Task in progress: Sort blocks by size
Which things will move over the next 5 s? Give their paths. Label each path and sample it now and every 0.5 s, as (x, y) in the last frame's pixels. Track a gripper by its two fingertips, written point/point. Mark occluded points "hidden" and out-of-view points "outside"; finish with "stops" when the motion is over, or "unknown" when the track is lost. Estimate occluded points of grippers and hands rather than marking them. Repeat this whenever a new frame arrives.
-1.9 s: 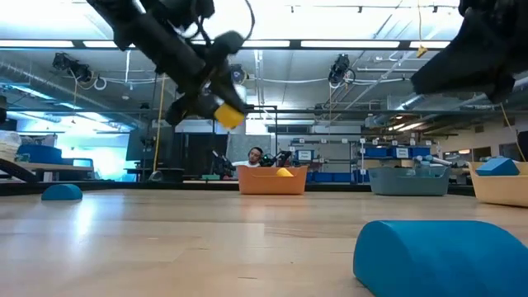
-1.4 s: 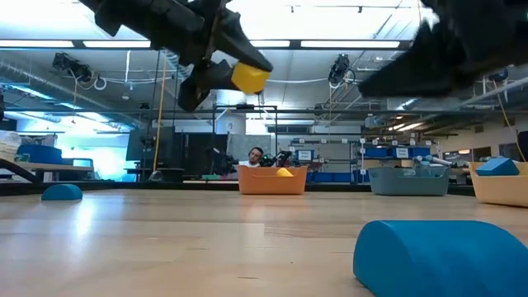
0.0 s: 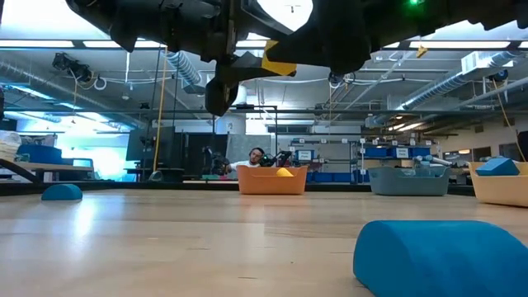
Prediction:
yellow block: (280, 57) (280, 58) (362, 81) (443, 103) (524, 126) hidden hidden hidden hidden hidden hidden
robot's left gripper: (296, 68)/(302, 43) (295, 73)/(303, 45) (292, 80)/(303, 47) (292, 80)/(303, 48) (290, 85)/(301, 55) (289, 87)/(300, 56) (289, 87)/(300, 60) (253, 103)/(265, 88) (149, 125)/(163, 121) (94, 135)/(94, 139) (73, 140)/(66, 146)
robot's right gripper: (269, 58)/(278, 55) (271, 58)/(280, 54) (306, 61)/(317, 56) (390, 131)/(395, 133) outside outside outside (448, 102)/(463, 110) (428, 121)/(443, 125) (426, 122)/(441, 126) (424, 122)/(439, 126)

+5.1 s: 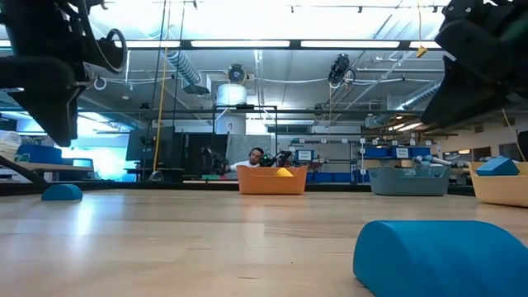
blue half-cylinder block: (62, 192) (62, 192) (62, 192) (67, 192) (95, 190) (121, 174) (146, 149) (170, 125) (188, 107) (205, 91) (226, 102)
robot's left gripper: (72, 139)/(66, 146) (66, 163)/(59, 170) (72, 178)/(63, 185) (60, 195)/(50, 203) (88, 196)/(83, 200) (127, 183)/(124, 181) (160, 150)/(156, 140) (172, 133)/(169, 119) (197, 113)/(192, 96) (212, 101)/(205, 84) (217, 107)/(211, 87)
robot's right gripper: (423, 122)/(439, 126) (423, 122)/(438, 126) (422, 122)/(438, 126) (422, 122)/(437, 125) (421, 122)/(436, 126) (405, 109)/(421, 116) (362, 135)/(374, 134) (255, 128)/(258, 112) (207, 106)/(209, 89) (208, 102)/(208, 93) (217, 101)/(220, 93)

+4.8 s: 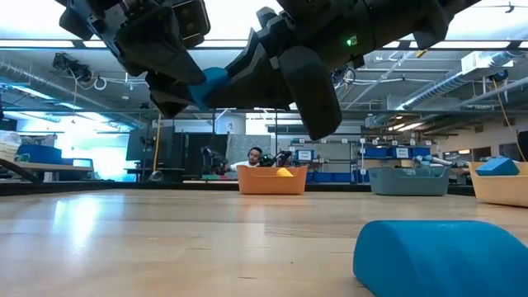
blue half-cylinder block: (209, 87) (251, 124) (355, 147) (378, 152) (401, 158) hidden hidden hidden hidden hidden hidden
robot's left gripper: (212, 102)/(205, 85) (223, 130)/(220, 107) (230, 130)/(236, 113) (236, 122)/(243, 103) (240, 118)/(247, 97) (240, 118)/(247, 97) (238, 113)/(243, 95) (234, 84)/(237, 63) (239, 98)/(244, 79) (220, 119)/(220, 108) (181, 147)/(166, 144)
robot's right gripper: (208, 102)/(209, 94) (247, 136)/(250, 130) (350, 159)/(353, 158) (376, 136)/(382, 138) (396, 162)/(405, 163) (395, 164)/(408, 165) (381, 144)/(392, 149) (384, 133)/(393, 139) (375, 127)/(381, 135) (321, 105)/(322, 113) (328, 69)/(301, 78)

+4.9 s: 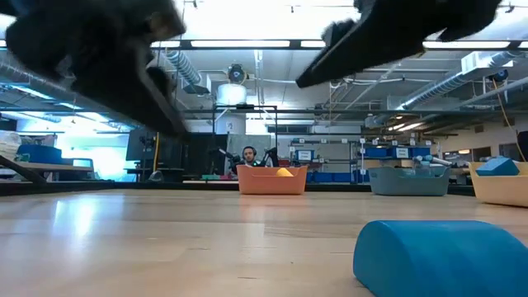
blue half-cylinder block: (441, 261) (441, 261) (441, 261) (439, 253) (425, 215) (436, 162) (439, 107) (423, 117) (417, 146) (410, 174) hidden
robot's left gripper: (194, 138)/(182, 134) (182, 142)/(166, 129) (181, 129)/(159, 106) (181, 128)/(158, 105) (184, 123)/(160, 99) (183, 123)/(160, 99) (188, 114)/(166, 84) (191, 112)/(171, 82) stops
robot's right gripper: (315, 80)/(300, 87) (425, 93)/(328, 73) (518, 192)/(338, 148) outside/(374, 181) outside/(406, 262) (458, 175)/(398, 163) (439, 114)/(417, 105) (412, 115)/(422, 113) (394, 143)/(404, 143) (388, 174)/(409, 173) (386, 152)/(408, 155)

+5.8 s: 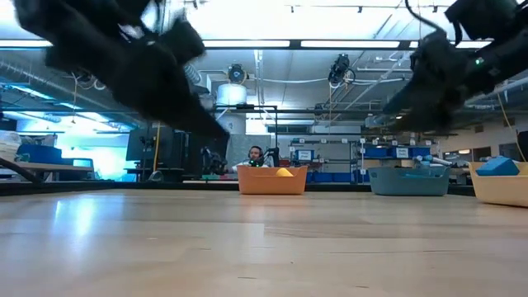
robot's left gripper: (228, 135)/(226, 131) (193, 129)/(187, 119) (167, 118)/(156, 104) (145, 87)/(128, 68) (139, 84)/(121, 65) (140, 79)/(122, 59) (140, 79)/(122, 59) (140, 79)/(122, 59) stops
robot's right gripper: (383, 116)/(389, 133) (377, 100)/(380, 118) (371, 110)/(380, 125) (373, 113)/(380, 127) (374, 116)/(381, 129) (399, 144)/(401, 156) (407, 116)/(401, 132) (415, 78)/(404, 99) (421, 63)/(406, 85) (421, 71)/(405, 87) (419, 89)/(403, 101)

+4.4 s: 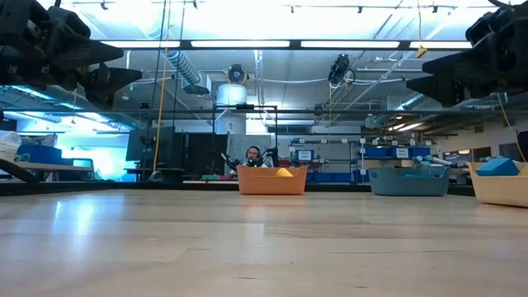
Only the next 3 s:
robot's left gripper: (140, 75)/(122, 54) (140, 75)/(122, 54) (140, 75)/(123, 54) (140, 75)/(123, 54) (140, 75)/(123, 54) (134, 70)/(112, 47) (133, 69)/(110, 46)
robot's right gripper: (421, 71)/(405, 87) (419, 88)/(403, 100) stops

